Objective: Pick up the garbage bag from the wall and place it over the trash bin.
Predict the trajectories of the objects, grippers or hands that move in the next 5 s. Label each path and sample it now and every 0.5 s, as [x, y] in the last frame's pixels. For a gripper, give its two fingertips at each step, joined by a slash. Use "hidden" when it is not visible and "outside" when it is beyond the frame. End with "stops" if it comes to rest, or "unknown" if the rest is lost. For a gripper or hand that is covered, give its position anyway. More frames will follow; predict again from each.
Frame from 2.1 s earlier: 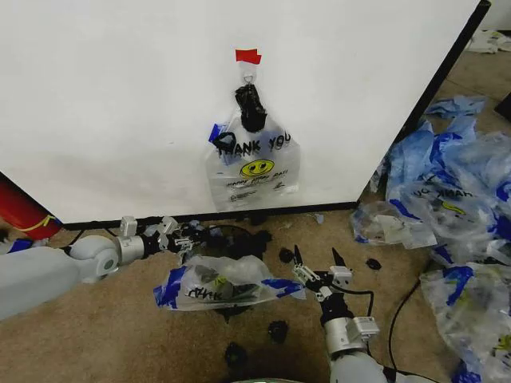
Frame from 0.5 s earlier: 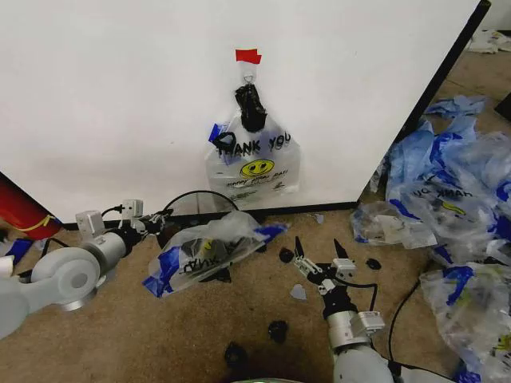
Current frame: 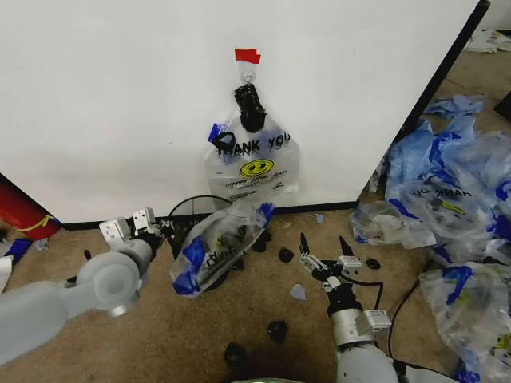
clear smiley plastic bag with blue handles: [220, 247] [224, 255] [232, 265] [237, 278] [232, 297] [232, 296] [232, 296] [232, 296] [232, 296] [232, 295] [237, 297]
black mesh trash bin: [204, 242] [207, 253] [217, 261] [223, 270] [218, 279] [217, 279] [218, 279] [219, 279] [219, 279] [220, 279] [217, 284]
robot's left gripper: [173, 219]/[174, 218] [175, 232]/[176, 232] [185, 242]/[186, 241] [188, 263]/[193, 260] [178, 250]/[201, 245] [174, 238]/[204, 233] [177, 233]/[206, 227] [179, 231]/[208, 225] [183, 233]/[212, 227] [180, 235]/[209, 230] [181, 230]/[209, 226]
robot's right gripper: [338, 237]/[305, 234] [342, 235]/[309, 233] [347, 234]/[313, 231] [348, 234]/[314, 231] [342, 236]/[309, 233] [317, 273]/[285, 268] [297, 289]/[266, 285] [278, 275]/[249, 271] [267, 283]/[241, 280] [259, 281]/[243, 279] [252, 277]/[252, 277]

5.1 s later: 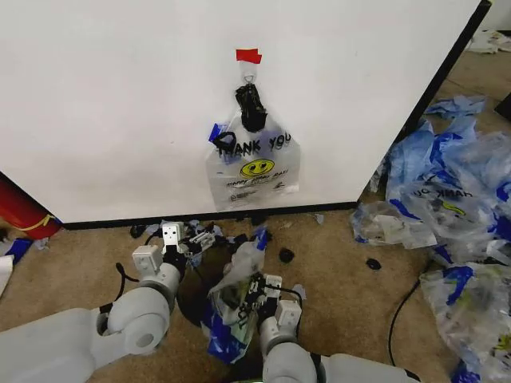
clear smiley plastic bag with blue handles: [238, 298] [241, 277] [242, 262] [243, 260] [245, 264] [249, 266] [253, 263] [255, 256] [255, 253] stops
black mesh trash bin: [216, 286] [224, 269] [229, 257] [230, 255] [234, 258] [242, 258] [250, 255] [256, 248] [258, 243] stops
robot's left gripper: [182, 228]/[211, 224] [204, 230]/[236, 230] [215, 246]/[247, 248] [219, 245]/[242, 246] [226, 241]/[230, 241] [222, 241]/[222, 241] [213, 238]/[213, 238] [208, 238]/[208, 238] [209, 242]/[209, 242] [211, 246]/[211, 246] [199, 236]/[215, 237]
robot's right gripper: [253, 275]/[253, 275] [262, 254]/[262, 254] [260, 236]/[260, 236] [259, 236]/[258, 236] [265, 239]/[265, 239] [276, 240]/[275, 240] [291, 241]/[291, 241] [299, 234]/[298, 233] [302, 227]/[302, 227] stops

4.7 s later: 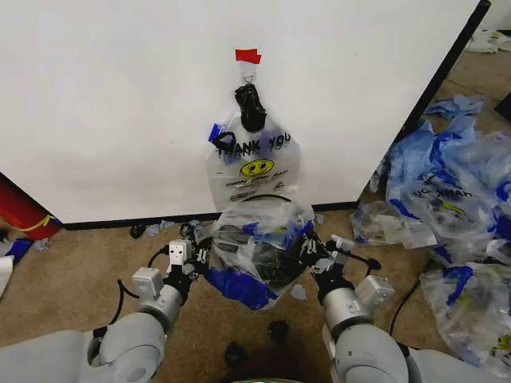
clear smiley plastic bag with blue handles: [258, 251] [255, 251] [257, 252] [258, 252] [257, 248] [252, 244] stops
black mesh trash bin: [261, 243] [262, 241] [263, 240] [261, 241] [261, 237] [257, 231] stops
robot's left gripper: [207, 238]/[212, 238] [195, 243]/[217, 244] [186, 237]/[219, 238] [178, 235]/[212, 237] [201, 226]/[230, 220] [242, 236]/[261, 223] [251, 237]/[269, 224] [261, 241]/[279, 229] [264, 241]/[279, 231] [267, 235]/[272, 232] [266, 231]/[267, 231]
robot's right gripper: [306, 226]/[305, 226] [303, 225]/[302, 225] [306, 224]/[306, 224] [306, 224]/[305, 224] [304, 222]/[304, 222] [299, 215]/[299, 215] [297, 215]/[297, 215] [296, 216]/[296, 216] [296, 217]/[296, 217] stops

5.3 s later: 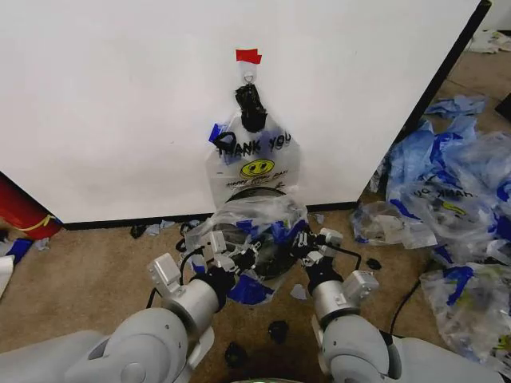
clear smiley plastic bag with blue handles: [250, 245] [250, 245] [250, 246] [251, 246] [252, 247] [252, 249] [249, 263] [246, 276] [243, 285] [240, 290] [238, 293]
black mesh trash bin: [258, 234] [257, 234] [257, 235] [257, 235] [258, 235] [257, 239] [252, 256] [248, 273] [245, 284] [245, 288] [244, 291]
robot's left gripper: [262, 239]/[264, 238] [261, 242]/[277, 232] [257, 245]/[283, 229] [261, 244]/[286, 227] [265, 239]/[282, 227] [271, 233]/[275, 231] [267, 221]/[267, 221] [258, 212]/[258, 212] [249, 206]/[249, 206] [238, 206]/[238, 206] [230, 209]/[230, 209]
robot's right gripper: [298, 218]/[298, 217] [298, 217]/[298, 217] [298, 218]/[298, 218] [298, 219]/[298, 219] [299, 219]/[298, 219] [299, 220]/[299, 220] [294, 235]/[294, 235] [285, 247]/[284, 247] [282, 255]/[282, 255] [281, 258]/[281, 258] [280, 260]/[279, 260]

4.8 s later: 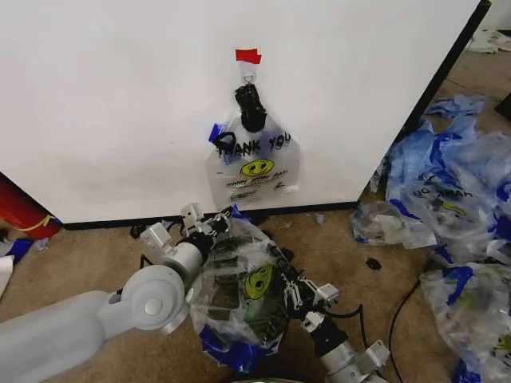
clear smiley plastic bag with blue handles: [239, 293] [238, 294] [237, 292] [236, 293] [236, 292] [239, 288] [244, 268] [267, 227] [279, 205] [278, 199] [276, 201]
black mesh trash bin: [244, 290] [244, 291] [244, 290] [243, 291] [243, 290] [244, 287] [248, 270] [269, 232] [281, 210] [280, 203] [279, 205]
robot's left gripper: [232, 207]/[232, 207] [229, 211]/[229, 210] [228, 209]/[231, 208] [221, 211]/[236, 201] [217, 208]/[240, 192] [221, 209]/[243, 194] [211, 201]/[235, 188] [198, 213]/[226, 206] [208, 238]/[237, 231] [221, 245]/[250, 237] [222, 243]/[252, 234]
robot's right gripper: [281, 261]/[280, 261] [277, 259]/[277, 260] [277, 257]/[277, 257] [277, 258]/[276, 259] [277, 258]/[276, 258] [278, 256]/[278, 256] [282, 248]/[281, 248] [309, 215]/[308, 215] [333, 186]/[332, 186] [322, 187]/[322, 187] [321, 189]/[321, 189]

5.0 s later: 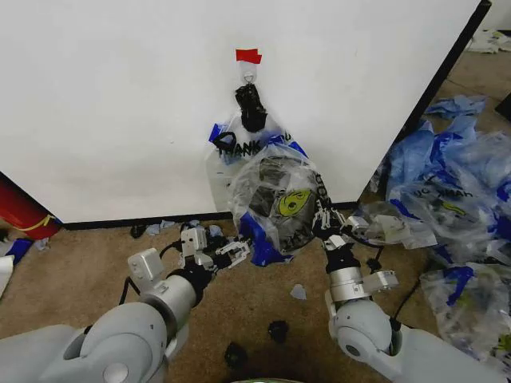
clear smiley plastic bag with blue handles: [276, 201] [275, 202] [274, 204] [274, 204] [275, 203] [275, 202] [269, 205] [262, 212] [259, 219] [259, 224] [259, 229]
black mesh trash bin: [279, 205] [277, 206] [275, 206] [276, 207] [277, 206] [278, 204] [273, 203] [266, 212] [263, 221] [263, 226] [263, 230]
robot's left gripper: [222, 243]/[252, 234] [223, 241]/[253, 231] [233, 242]/[262, 231] [246, 241]/[268, 232] [258, 240]/[263, 238] [249, 240]/[249, 240] [224, 248]/[224, 248] [222, 254]/[222, 254] [218, 258]/[218, 258] [200, 258]/[214, 254] [165, 235]/[199, 233]
robot's right gripper: [321, 189]/[321, 189] [320, 189]/[320, 189] [318, 189]/[317, 189] [317, 190]/[317, 190] [319, 191]/[318, 191] [320, 189]/[319, 189] [320, 186]/[320, 185] [315, 197]/[315, 197] [313, 206]/[312, 206] [310, 208]/[309, 208] [305, 214]/[304, 214]

